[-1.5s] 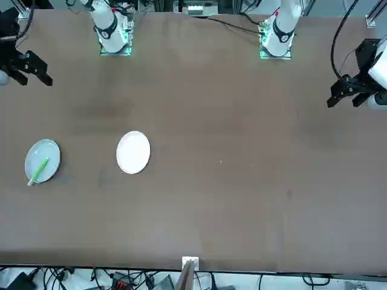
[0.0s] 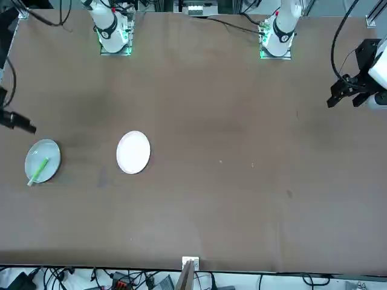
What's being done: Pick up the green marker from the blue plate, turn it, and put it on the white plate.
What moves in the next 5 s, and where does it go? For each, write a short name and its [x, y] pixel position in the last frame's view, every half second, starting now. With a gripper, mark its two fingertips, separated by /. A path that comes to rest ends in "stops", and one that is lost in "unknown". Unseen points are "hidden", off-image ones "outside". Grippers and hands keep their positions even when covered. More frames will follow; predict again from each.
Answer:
green marker: [38, 172] [38, 172] [38, 172] [38, 172] [38, 172] [38, 172] [35, 171] [32, 164] [57, 157] [90, 160] [113, 161]
left gripper: [36, 129]/[33, 133] [35, 152]/[33, 157] [41, 164]/[38, 168] [44, 168]/[41, 172] [46, 169]/[44, 174] [46, 170]/[44, 173] [43, 169]/[40, 173] [40, 163]/[37, 167] [63, 159]/[59, 164] [95, 162]/[86, 170] [117, 162]/[110, 174]

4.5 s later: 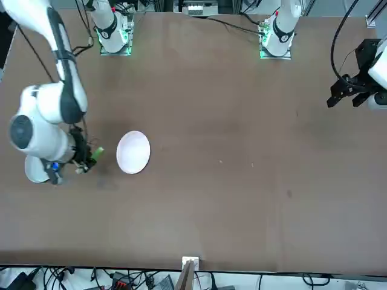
green marker: [90, 160] [113, 161] [126, 157] [134, 153] [136, 151] stops
left gripper: [95, 162]/[86, 170] [117, 162]/[110, 174] [128, 161]/[121, 172] [136, 159]/[129, 169] [137, 158]/[131, 168] [137, 159]/[132, 168] [137, 158]/[131, 168] [124, 157]/[118, 166] [106, 156]/[100, 162] [82, 151]/[78, 156] [52, 136]/[49, 139]

